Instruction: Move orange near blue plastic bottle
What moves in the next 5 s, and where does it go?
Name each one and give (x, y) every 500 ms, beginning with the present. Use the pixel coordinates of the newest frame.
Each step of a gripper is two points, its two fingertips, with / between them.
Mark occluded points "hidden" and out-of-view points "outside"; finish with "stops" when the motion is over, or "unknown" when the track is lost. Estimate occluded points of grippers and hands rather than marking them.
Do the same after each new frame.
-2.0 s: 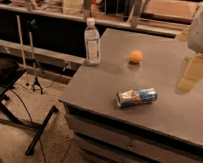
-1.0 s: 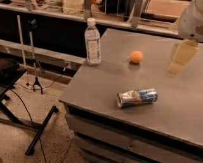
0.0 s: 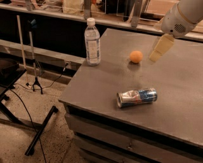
robot gripper: (151, 62)/(154, 27) (139, 65)/(145, 33) (132, 67)/(140, 37) (130, 67)/(138, 40) (128, 67)/(136, 44) (129, 62)/(133, 50) (128, 60)/(131, 53) (128, 60)/(130, 53) (127, 60)/(130, 53) (126, 63)/(131, 50) (125, 71)/(134, 44)

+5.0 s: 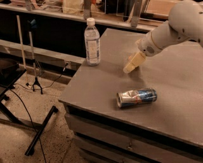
orange: (134, 60) (134, 60) (134, 60) (135, 60) (135, 60) (134, 59) (134, 59) (124, 54) (116, 53) (111, 56) (107, 57)
robot gripper: (125, 71)/(134, 44) (126, 71)/(135, 44) (129, 72)/(138, 44) (131, 71)/(140, 43) (130, 69)/(137, 47) (130, 66)/(133, 53) (129, 64)/(132, 53) (120, 60)/(123, 48) (112, 59)/(114, 46) (107, 62)/(109, 49) (104, 63)/(105, 51)

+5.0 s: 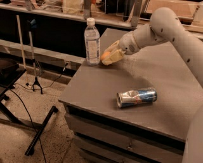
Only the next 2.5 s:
robot gripper: (104, 63)/(105, 51) (103, 64)/(105, 49) (104, 69)/(108, 45) (106, 69)/(109, 44) (110, 68)/(113, 41) (114, 66)/(119, 37)

